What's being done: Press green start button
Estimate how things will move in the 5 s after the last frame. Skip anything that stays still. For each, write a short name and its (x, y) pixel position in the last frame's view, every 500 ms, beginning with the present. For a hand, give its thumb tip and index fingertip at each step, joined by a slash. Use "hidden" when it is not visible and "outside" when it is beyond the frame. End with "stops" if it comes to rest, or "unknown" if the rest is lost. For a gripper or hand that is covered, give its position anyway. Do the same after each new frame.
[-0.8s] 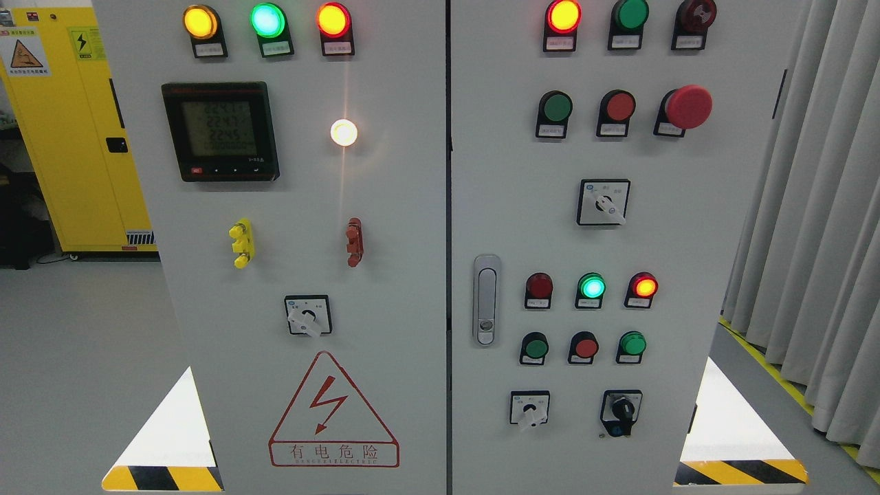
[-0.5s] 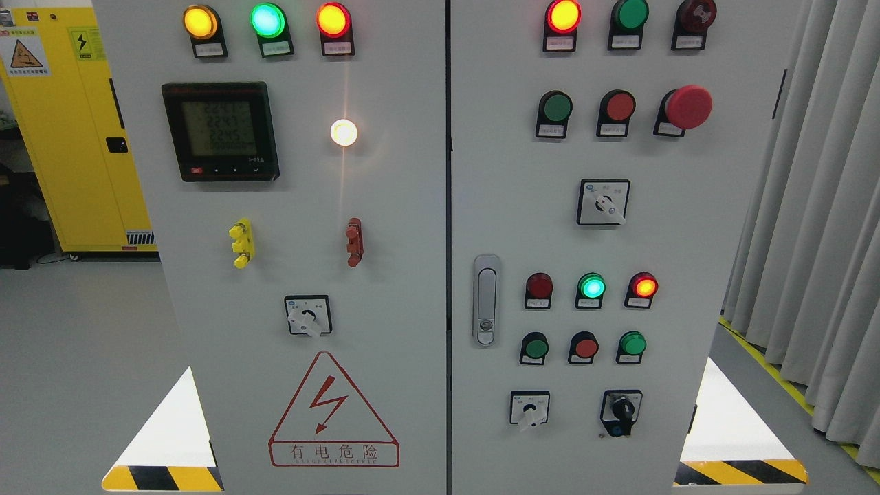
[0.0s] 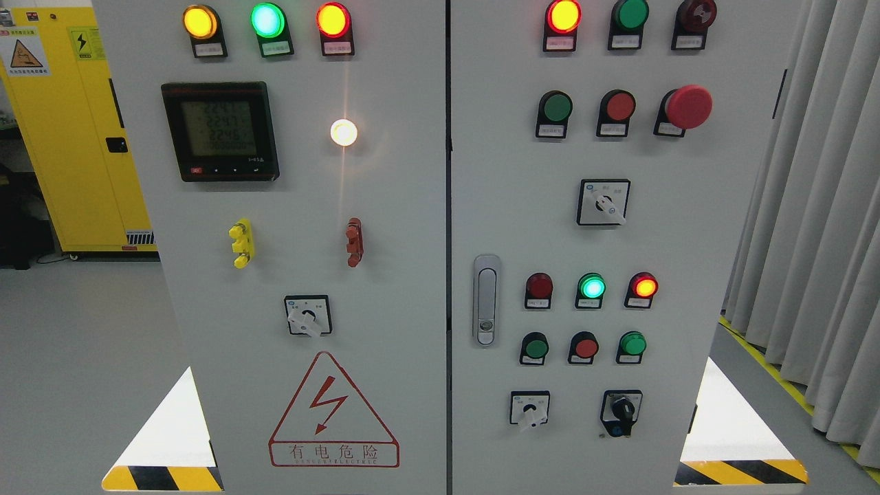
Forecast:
robot hand: outside outside outside outside outside outside outside (580, 492)/(565, 399) (569, 474)/(554, 381) (555, 453)/(542, 361) (548, 443)/(539, 353)

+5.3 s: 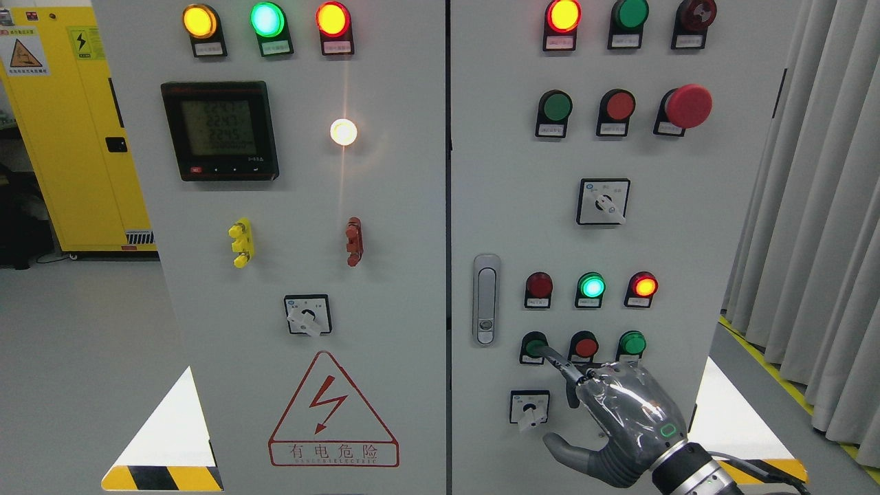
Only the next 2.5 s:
robot hand: (547, 439)/(539, 349) (545, 437)/(536, 349) (543, 444)/(539, 355) (543, 466)/(543, 371) (573, 475)/(566, 407) (587, 490)/(584, 406)

